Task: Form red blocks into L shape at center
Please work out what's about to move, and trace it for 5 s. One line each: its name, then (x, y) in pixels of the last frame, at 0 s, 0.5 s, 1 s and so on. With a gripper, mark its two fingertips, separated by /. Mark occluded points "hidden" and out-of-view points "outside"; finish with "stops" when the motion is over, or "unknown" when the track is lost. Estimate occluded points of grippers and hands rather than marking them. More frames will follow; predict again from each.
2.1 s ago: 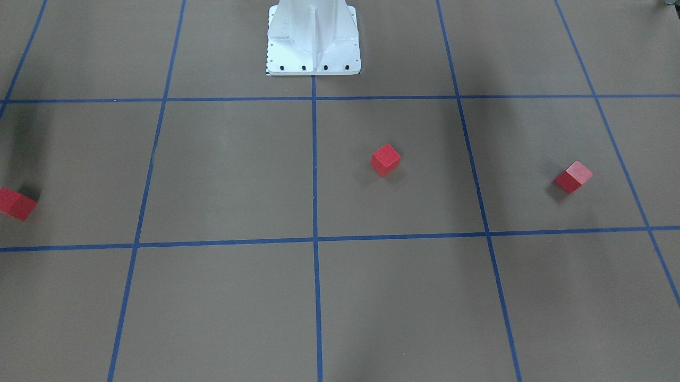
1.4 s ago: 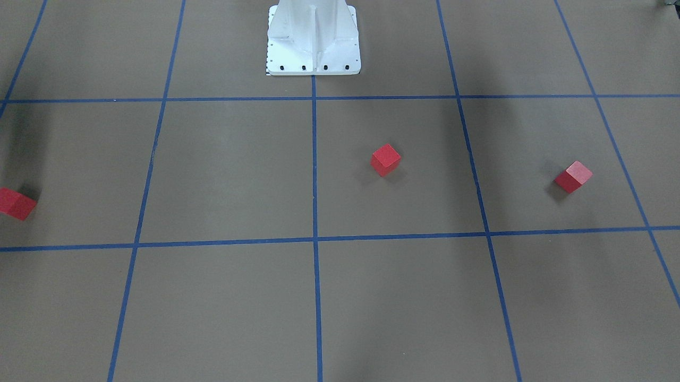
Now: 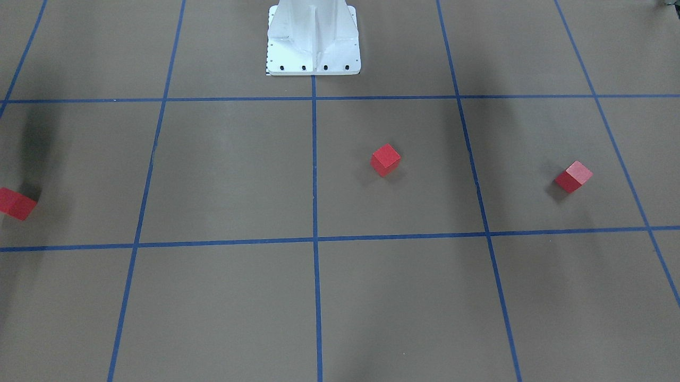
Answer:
red block: (16, 204) (16, 204) (16, 204) (17, 204) (18, 204) (34, 195) (106, 179) (223, 165) (272, 175) (314, 183) (311, 184)
robot's right gripper: (4, 189)/outside (23, 195)/outside (25, 196)/outside (30, 199)/outside (29, 202)/outside (48, 195)/(27, 198) (141, 173)/(120, 174) (258, 166)/(237, 166) (315, 179)/(293, 177) (327, 183)/(305, 183) (324, 184)/(302, 185)

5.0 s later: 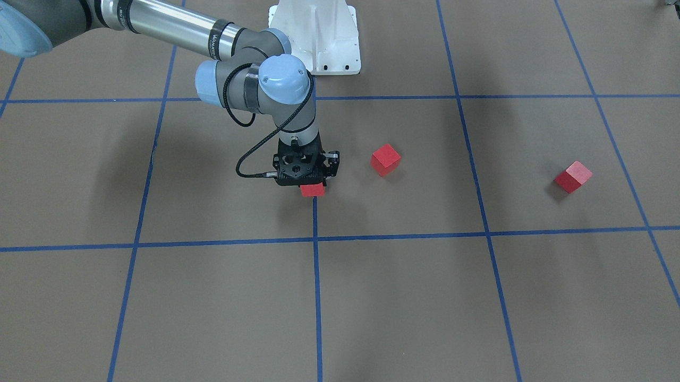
robot's left gripper: outside outside outside outside (672, 131)/(640, 128) (552, 138)/(524, 143) (438, 126)/(410, 140) (412, 120)/(384, 136) (395, 132)/(366, 147) (394, 136)/(365, 152) (394, 146)/(366, 161)
robot's right gripper: (324, 184)/(302, 185) (321, 185)/(300, 186) (322, 184)/(299, 186) (329, 182)/(292, 185) (267, 175)/(227, 178) (142, 181)/(100, 184) (81, 193)/(37, 193) (74, 194)/(31, 193) stops

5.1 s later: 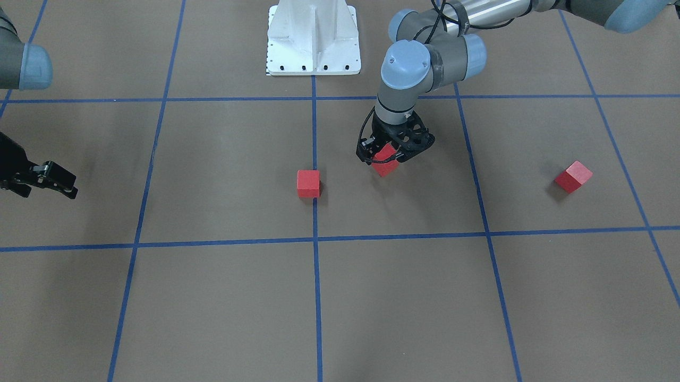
red block: (386, 160) (387, 169) (372, 181) (345, 196) (318, 209) (311, 207) (310, 205) (309, 203) stops
robot's left gripper: (394, 148)/(367, 163) (397, 166)/(380, 175) (384, 181)/(362, 184) (353, 203)/(330, 200) (329, 215)/(306, 213) (320, 212)/(298, 211) (319, 210)/(297, 208) stops

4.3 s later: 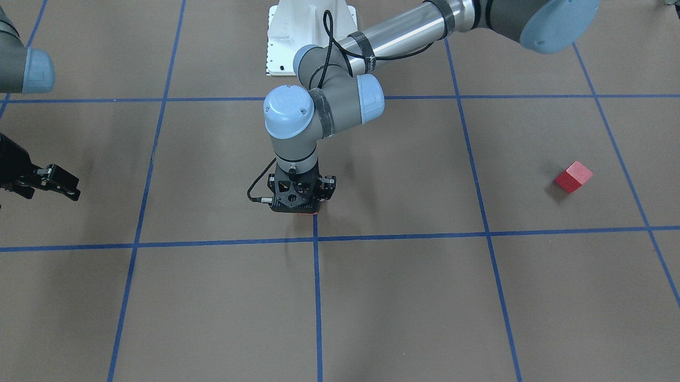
robot's left gripper: (316, 205)/(294, 204) (317, 205)/(295, 204) (317, 205)/(295, 204) (319, 204)/(295, 203) (323, 196)/(283, 194) (425, 174)/(383, 174) (559, 165)/(520, 172) (617, 176)/(591, 193) (616, 174)/(599, 196) (607, 174)/(591, 196) (593, 171)/(576, 192)

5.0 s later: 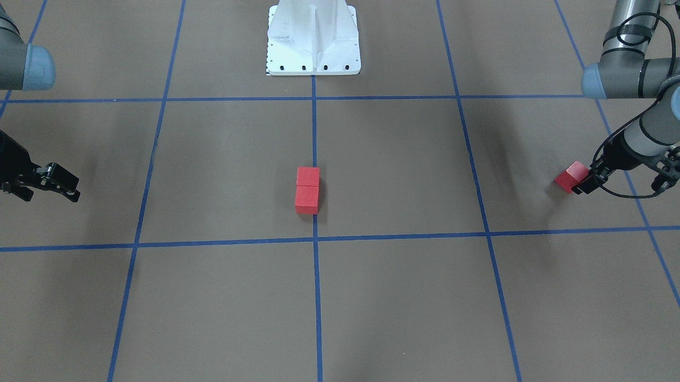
red block: (573, 177) (568, 178) (564, 179) (499, 181) (418, 184) (357, 187) (345, 192) (338, 202) stops
robot's left gripper: (593, 171)/(576, 192) (589, 171)/(573, 189) (578, 177)/(567, 189) (551, 183)/(543, 200) (430, 182)/(425, 201) (360, 179)/(356, 198) (351, 185)/(348, 205) (343, 195)/(341, 215) stops

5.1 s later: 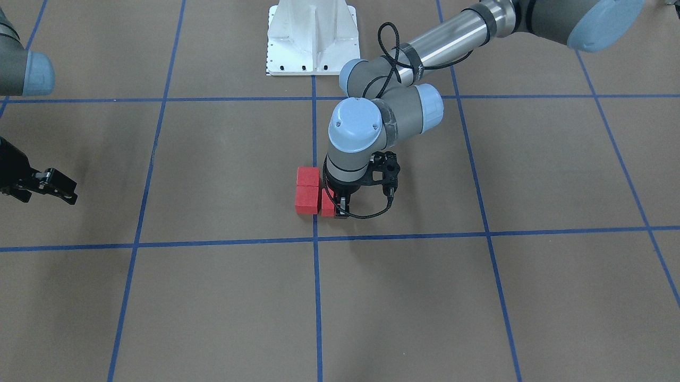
robot's left gripper: (339, 194)/(338, 214) (338, 193)/(337, 213) (337, 193)/(336, 212) (337, 192)/(336, 212) (336, 192)/(335, 212) (336, 192)/(335, 212) (335, 183)/(333, 216) (333, 180)/(330, 214) (372, 165)/(366, 199) (481, 155)/(468, 183) (589, 153)/(567, 175)
robot's right gripper: (73, 200)/(31, 199) (73, 201)/(31, 199) (73, 201)/(30, 199) (73, 201)/(31, 199) (73, 201)/(30, 199) (73, 201)/(31, 199) (73, 201)/(31, 199) (73, 201)/(30, 199) (72, 201)/(30, 199) (65, 201)/(23, 199) (28, 200)/outside

